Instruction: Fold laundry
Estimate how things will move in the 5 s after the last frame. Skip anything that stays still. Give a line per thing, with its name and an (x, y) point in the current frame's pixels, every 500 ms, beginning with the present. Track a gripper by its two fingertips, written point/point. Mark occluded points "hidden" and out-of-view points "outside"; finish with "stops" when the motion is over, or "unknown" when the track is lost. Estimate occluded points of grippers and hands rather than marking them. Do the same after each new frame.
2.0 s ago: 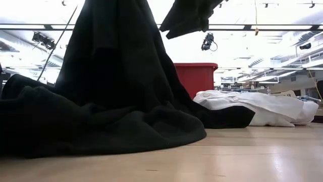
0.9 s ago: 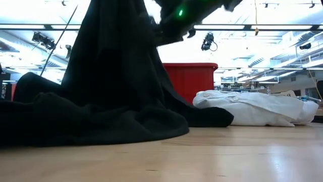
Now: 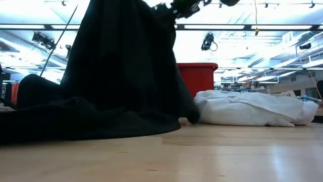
black T-shirt: (104, 83) (96, 87) (95, 87) (94, 86) (92, 86) (88, 84) (108, 76) (126, 68) (134, 61) (148, 59) (173, 64)
robot's right gripper: (164, 24)/(176, 18) (157, 42)/(167, 41) (150, 60)/(151, 60) (132, 40)/(145, 50) (138, 56)/(153, 57) (134, 49)/(138, 51) (168, 19)/(168, 19) outside outside outside outside

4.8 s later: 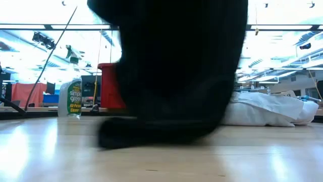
black T-shirt: (174, 61) (172, 68) (162, 57) (154, 54) (149, 61) (143, 68) (144, 80) (146, 95) (147, 103) (148, 108) (149, 112)
folded white shirt: (254, 108) (254, 108) (248, 109) (243, 110) (245, 110) stops
robot's left gripper: outside outside outside outside outside outside (58, 13)/(58, 13) (53, 57)/(53, 57) (74, 52)/(72, 52) (56, 102)/(53, 101) (3, 105)/outside
robot's right gripper: outside outside outside outside outside outside (211, 15)/(211, 15) (189, 46)/(190, 47) (205, 55)/(208, 58) (227, 74)/(231, 78) (238, 56)/(240, 62)

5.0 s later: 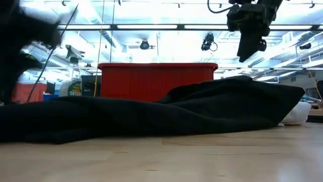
black T-shirt: (149, 112) (141, 115) (132, 117) (126, 119) (108, 119) (101, 118) (97, 116) (84, 115) stops
folded white shirt: (247, 110) (240, 110) (232, 109) (226, 109) (191, 108) (174, 108) (175, 108) (228, 108) (270, 110) (278, 110) (279, 110)
robot's left gripper: (3, 105)/outside (129, 103)/(136, 101) (79, 131)/(73, 130) (39, 114)/(26, 113) (51, 110)/(42, 104) (83, 113)/(85, 112) (91, 139)/(94, 142) (37, 123)/(29, 127) (77, 110)/(73, 112) (102, 90)/(101, 90) (102, 90)/(103, 89)
robot's right gripper: (238, 56)/(240, 62) (225, 51)/(228, 58) (229, 49)/(231, 58) (221, 80)/(221, 85) (195, 110)/(197, 110) (185, 81)/(189, 82) (185, 104)/(189, 105) (232, 116)/(234, 117) outside (279, 63)/(279, 68) (243, 115)/(245, 114)

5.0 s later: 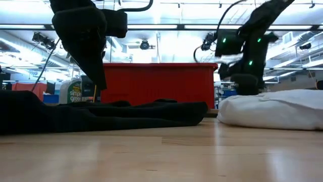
black T-shirt: (83, 115) (83, 115) (83, 115) (83, 115) (83, 115) (83, 115) (83, 115) (83, 115) (83, 115) (129, 114) (144, 115)
folded white shirt: (279, 110) (279, 110) (286, 110) hidden hidden (320, 95) stops
robot's left gripper: (102, 90)/(103, 89) (101, 90)/(101, 89) (104, 90)/(104, 89) (101, 91)/(99, 90) (106, 91)/(105, 89) (113, 49)/(112, 45) (91, 91)/(93, 92) (60, 103)/(62, 108) (74, 111)/(75, 112) (175, 69)/(175, 69) (173, 65)/(179, 60)
robot's right gripper: (243, 115)/(245, 114) (230, 90)/(233, 92) (218, 116)/(223, 117) (259, 117)/(262, 120) outside (255, 45)/(253, 57) (210, 25)/(212, 37) (209, 27)/(211, 39) (208, 27)/(210, 39) (219, 17)/(220, 28) (221, 20)/(223, 30)

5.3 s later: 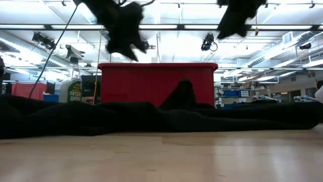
black T-shirt: (154, 116) (154, 116) (154, 116) (154, 116) (153, 115) (153, 112) (152, 111) (152, 111) (152, 111) (150, 111) (143, 111)
robot's left gripper: (140, 62)/(148, 54) (120, 87)/(122, 84) (126, 112)/(125, 109) (127, 116)/(125, 112) (122, 97)/(122, 97) (128, 72)/(128, 72) (137, 70)/(137, 70) (127, 81)/(127, 77) (95, 105)/(92, 102) (91, 108)/(89, 106) (75, 89)/(75, 89)
robot's right gripper: (217, 31)/(218, 39) (191, 67)/(191, 72) (180, 49)/(183, 58) (178, 49)/(182, 58) (185, 55)/(187, 62) (157, 55)/(157, 63) (140, 66)/(141, 74) (141, 70)/(141, 71) (140, 69)/(140, 70) (140, 69)/(140, 70) (144, 67)/(145, 71)

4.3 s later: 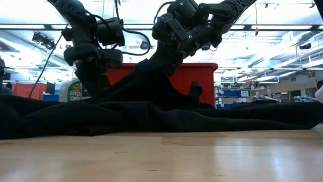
black T-shirt: (152, 111) (146, 111) (139, 111) (133, 110) (129, 111) (129, 111) (129, 111) (135, 98) (146, 75) (155, 56) (182, 51)
robot's left gripper: (100, 105)/(97, 102) (80, 103)/(80, 103) (59, 77)/(59, 77) (22, 62)/(22, 62) outside (8, 60)/(7, 60) (10, 61)/(10, 60) (12, 61)/(12, 61) outside outside outside
robot's right gripper: (140, 69)/(140, 70) (140, 69)/(140, 70) (161, 64)/(163, 69) (177, 79)/(177, 82) (181, 106)/(183, 106) (188, 112)/(190, 108) (192, 114)/(193, 111) (197, 95)/(197, 95) outside outside outside

